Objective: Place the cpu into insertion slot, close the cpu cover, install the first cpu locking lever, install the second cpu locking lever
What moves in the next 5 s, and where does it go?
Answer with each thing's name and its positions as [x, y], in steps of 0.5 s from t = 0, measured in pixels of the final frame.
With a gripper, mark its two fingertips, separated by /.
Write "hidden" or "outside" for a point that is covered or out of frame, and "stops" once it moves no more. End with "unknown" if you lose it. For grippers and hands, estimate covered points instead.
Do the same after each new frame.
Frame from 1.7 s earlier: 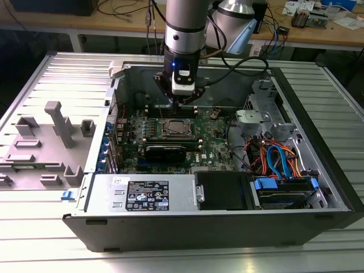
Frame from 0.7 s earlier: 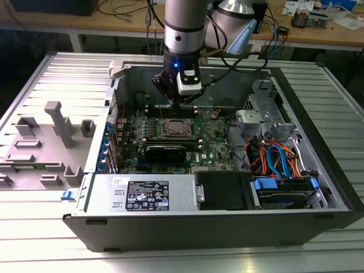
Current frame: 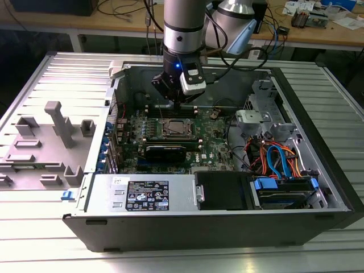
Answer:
gripper: [177, 111]/[177, 111] [176, 111]/[176, 111] [174, 111]/[174, 111] [174, 111]/[174, 111] [174, 111]/[174, 111] [174, 112]/[174, 112] [170, 112]/[170, 111] [168, 112]/[167, 112] [168, 112]/[168, 112] [166, 111]/[166, 111] [162, 111]/[162, 111]

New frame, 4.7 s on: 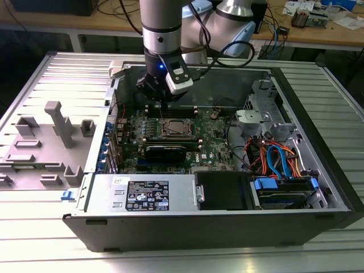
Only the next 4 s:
thin metal cpu locking lever: [160, 109] [160, 109] [160, 109] [160, 109] [160, 109] [160, 109] [166, 111] [173, 113] [173, 113]
gripper: [165, 111]/[164, 111] [160, 112]/[160, 112] [156, 112]/[156, 112] [154, 111]/[154, 111] [154, 108]/[154, 108] [155, 105]/[155, 105] [159, 105]/[159, 105] [163, 105]/[163, 105] [163, 105]/[163, 105]

